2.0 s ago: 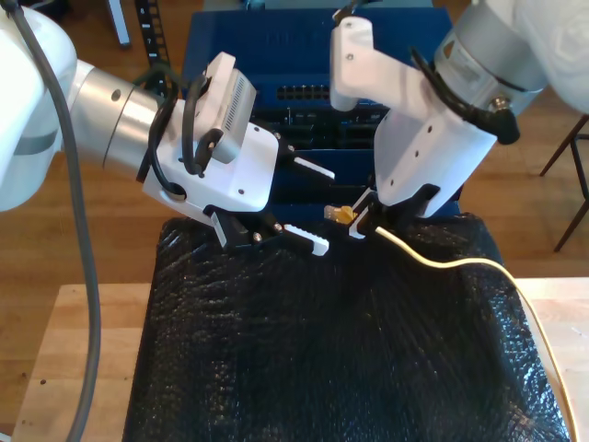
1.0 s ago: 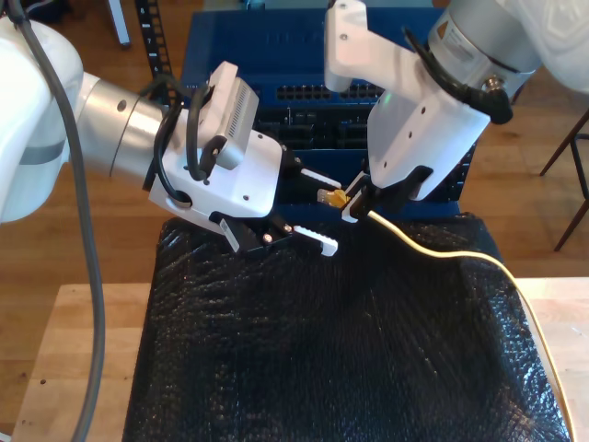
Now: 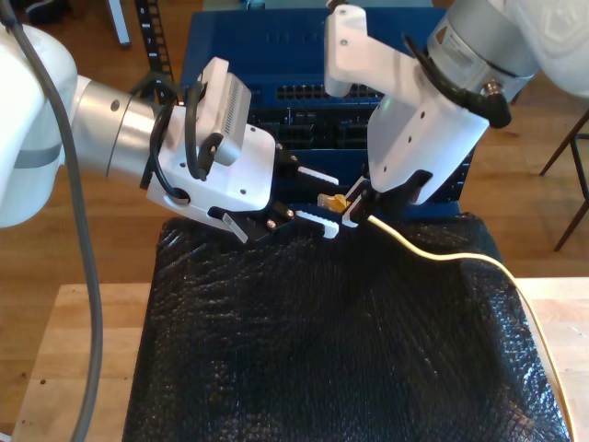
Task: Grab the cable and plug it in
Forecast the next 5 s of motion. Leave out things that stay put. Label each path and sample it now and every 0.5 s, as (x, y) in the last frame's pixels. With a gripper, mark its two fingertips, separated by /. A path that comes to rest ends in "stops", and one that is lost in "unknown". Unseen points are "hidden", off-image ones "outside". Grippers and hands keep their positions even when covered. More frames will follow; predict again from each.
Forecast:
yellow ethernet cable: (477, 257) (477, 257) (477, 257) (477, 257) (477, 256) (477, 250) (474, 253) (469, 249) (465, 239) (464, 239) (463, 234)
robot's left gripper: (325, 191)/(325, 227) (328, 199)/(328, 224) (330, 200)/(330, 220) (330, 207)/(330, 219) (328, 207)/(328, 215) (331, 194)/(331, 201) (334, 199)/(335, 206) (319, 189)/(319, 193) (314, 177)/(313, 180) (310, 174)/(309, 177) (310, 165)/(307, 168)
robot's right gripper: (357, 217)/(357, 208) (356, 217)/(356, 208) (356, 217)/(356, 209) (356, 218)/(356, 209) (356, 218)/(356, 210) (370, 227)/(364, 170) (385, 200)/(375, 129) (396, 182)/(384, 99) (405, 184)/(393, 92) (384, 191)/(370, 97) (355, 182)/(340, 82)

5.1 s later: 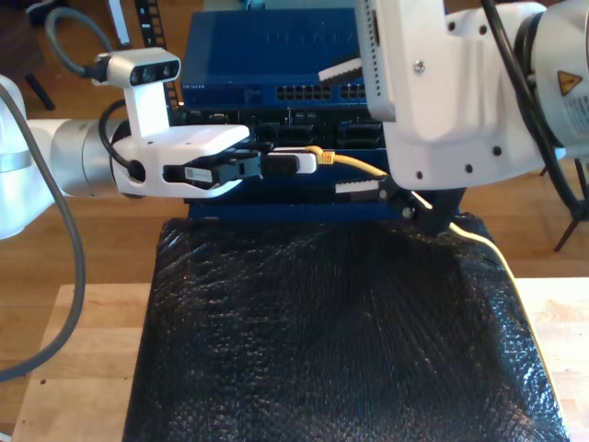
robot's left gripper: (309, 167)/(306, 169) (301, 157)/(296, 159) (297, 160)/(292, 161) (290, 154)/(284, 155) (289, 156)/(282, 157) stops
robot's right gripper: (351, 183)/(336, 82) (352, 176)/(340, 73) (344, 190)/(328, 90) (329, 195)/(312, 92) (327, 194)/(311, 102) (324, 192)/(310, 112) (319, 178)/(309, 118) (316, 170)/(309, 125) (315, 166)/(309, 129) (315, 162)/(310, 127) (314, 158)/(310, 130)

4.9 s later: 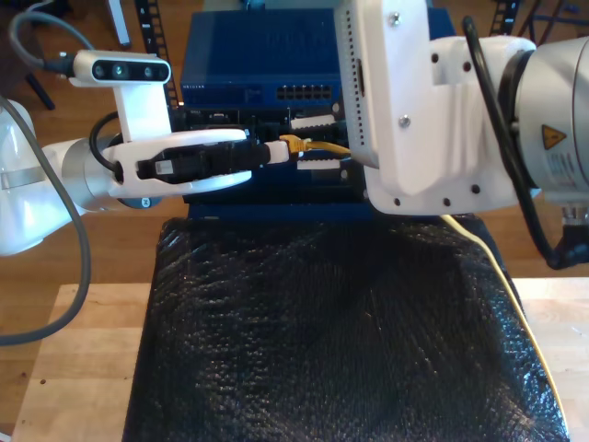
yellow ethernet cable: (456, 227) (454, 229) (453, 230) (455, 230) (459, 226) (456, 226) (449, 224) (464, 220) (493, 226) (507, 239) (496, 257)
robot's left gripper: (288, 160)/(281, 161) (288, 160)/(281, 160) (288, 160)/(280, 160) (288, 159)/(280, 160) (288, 162)/(271, 163) (293, 156)/(252, 161) (271, 130)/(225, 137) (195, 112)/(167, 120) (137, 142)/(132, 156) (62, 207)/(63, 235) outside
robot's right gripper: (314, 159)/(310, 129) (311, 159)/(307, 132) (309, 159)/(306, 134) (309, 159)/(306, 138) (308, 156)/(306, 143) (307, 155)/(306, 142) (304, 153)/(303, 140) (328, 138)/(328, 126) (412, 146)/(413, 137) (410, 199)/(410, 190) (411, 234)/(410, 226)

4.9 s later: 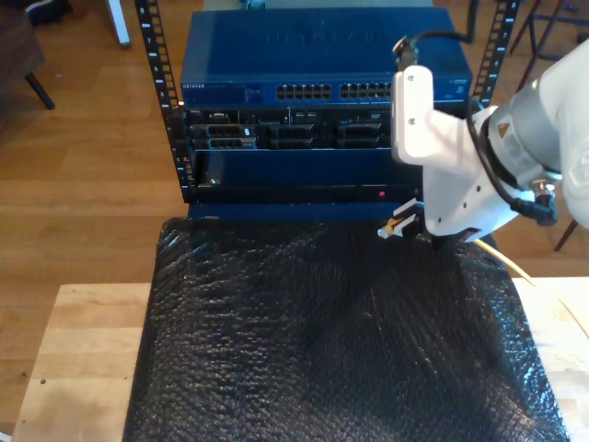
yellow ethernet cable: (497, 255) (488, 269) (486, 277) (486, 286) (485, 288) (484, 290) (484, 290) (485, 284) (486, 276) (489, 274) (479, 262)
robot's right gripper: (411, 230)/(410, 222) (408, 253)/(408, 245) (409, 264)/(408, 257) (409, 275)/(409, 268) (409, 277)/(408, 270) (408, 278)/(408, 270) (409, 279)/(409, 272) (409, 274)/(408, 267) (409, 249)/(410, 242) (412, 240)/(412, 232) (406, 219)/(407, 212)

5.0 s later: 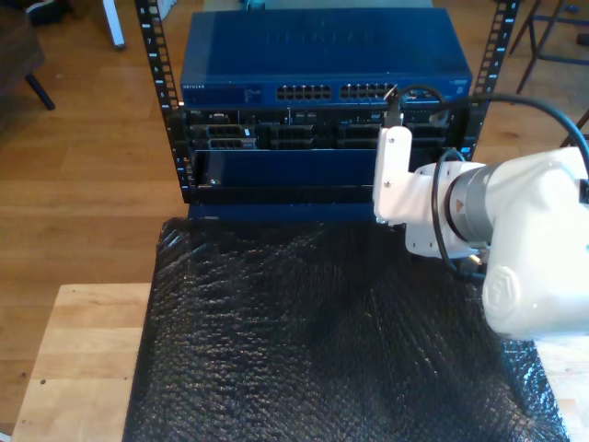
robot's right gripper: (405, 220)/(406, 213) (409, 213)/(409, 206) (422, 232)/(423, 224) (423, 229)/(424, 222) (447, 229)/(448, 222) (439, 220)/(440, 213) (432, 216)/(433, 210) (436, 202)/(437, 195) (444, 186)/(446, 179) (440, 158)/(442, 152) (441, 137)/(443, 131)

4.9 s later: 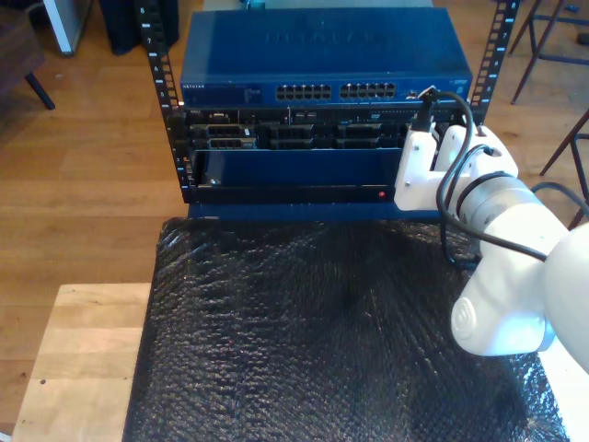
yellow ethernet cable: hidden hidden hidden (501, 222) (483, 224) (468, 223) (465, 215) (461, 209) (456, 204) (451, 202) (449, 200)
robot's right gripper: (441, 138)/(442, 132) (447, 134)/(448, 127) (453, 143)/(455, 137) (452, 144)/(455, 138) (423, 148)/(425, 143) (400, 143)/(402, 138) (408, 133)/(409, 128) (416, 126)/(417, 121) (409, 127)/(411, 122) (406, 120)/(408, 116) (407, 117)/(409, 113)

